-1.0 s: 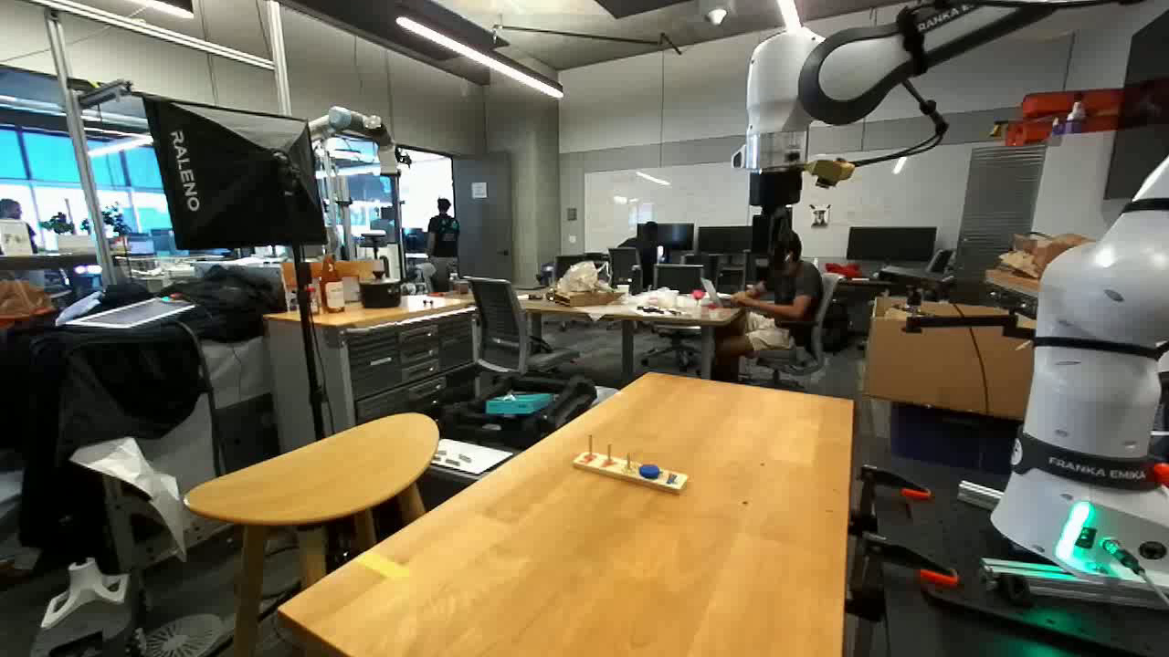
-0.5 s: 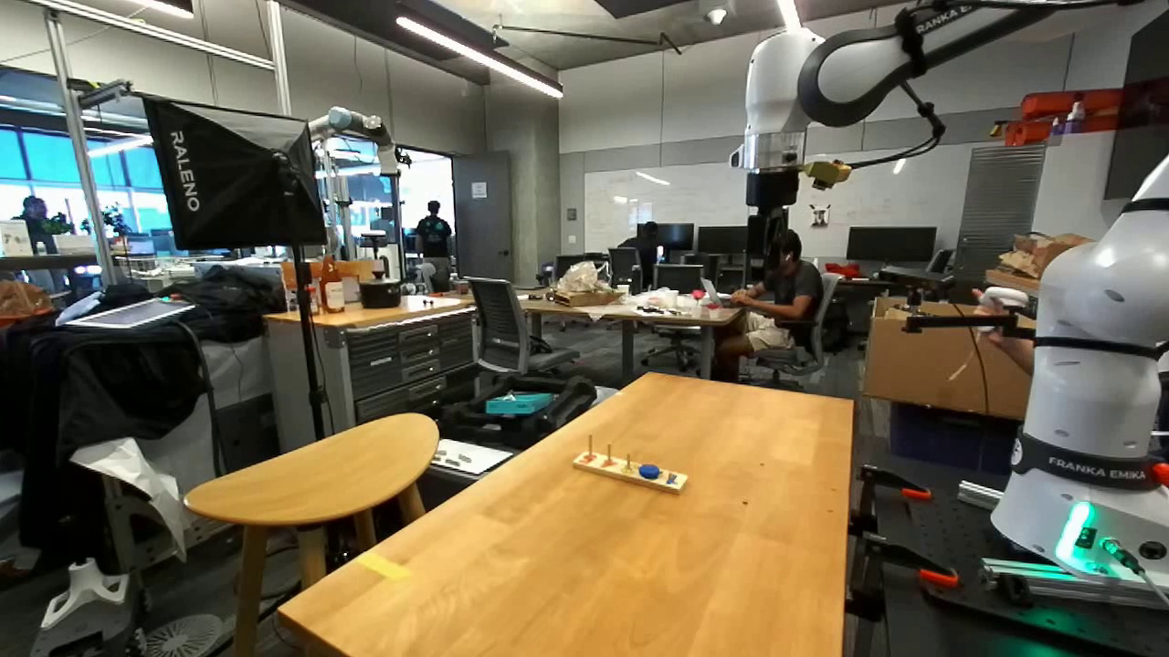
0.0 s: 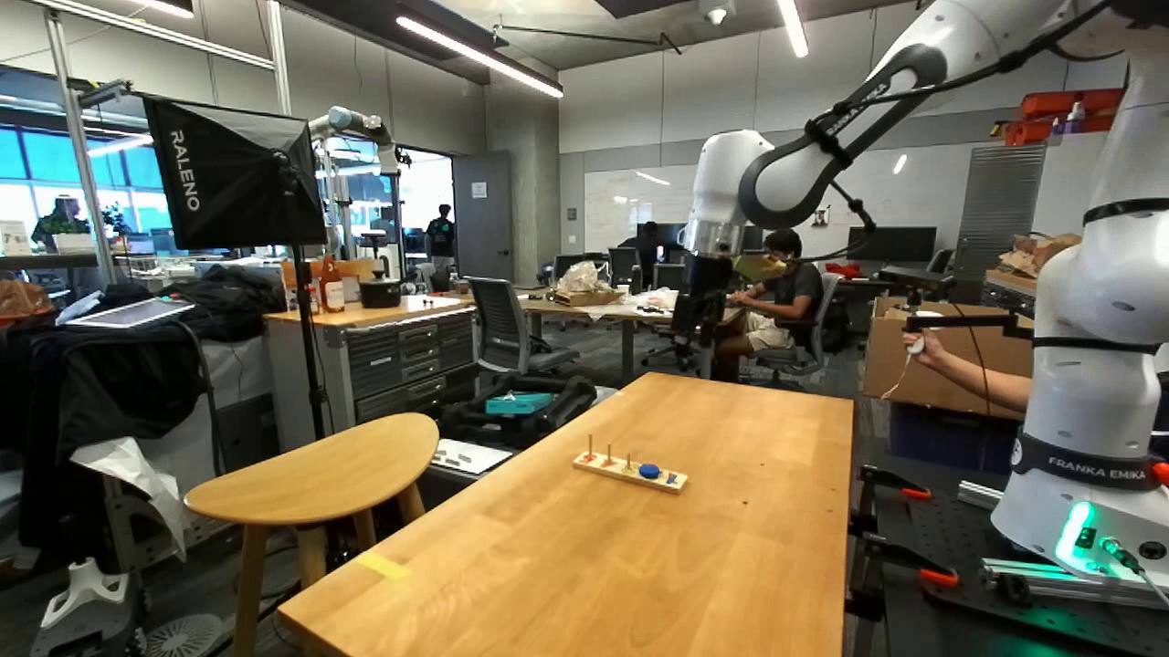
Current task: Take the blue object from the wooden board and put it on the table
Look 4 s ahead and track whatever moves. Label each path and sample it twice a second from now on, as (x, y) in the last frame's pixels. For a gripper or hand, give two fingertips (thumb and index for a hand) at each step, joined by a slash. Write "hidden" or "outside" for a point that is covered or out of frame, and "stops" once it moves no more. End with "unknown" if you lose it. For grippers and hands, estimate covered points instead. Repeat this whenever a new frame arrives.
blue disc: (648, 471) (648, 471) (648, 471) (648, 471) (648, 471) (648, 471) (645, 469) (645, 440) (686, 441)
human hand: (915, 332)/(902, 338) (920, 318)/(905, 324) (922, 307)/(906, 312) (900, 308)/(886, 314) (895, 307)/(882, 314) (898, 310)/(884, 317) (919, 295)/(904, 302) (933, 329)/(921, 335) (935, 332)/(924, 338)
gripper: (703, 345)/(682, 356) (674, 406)/(651, 422) (683, 423)/(659, 441) (685, 451)/(663, 473) (666, 452)/(641, 472) (660, 465)/(643, 478) (653, 465)/(640, 474) (651, 439)/(637, 446) (697, 436)/(683, 442)

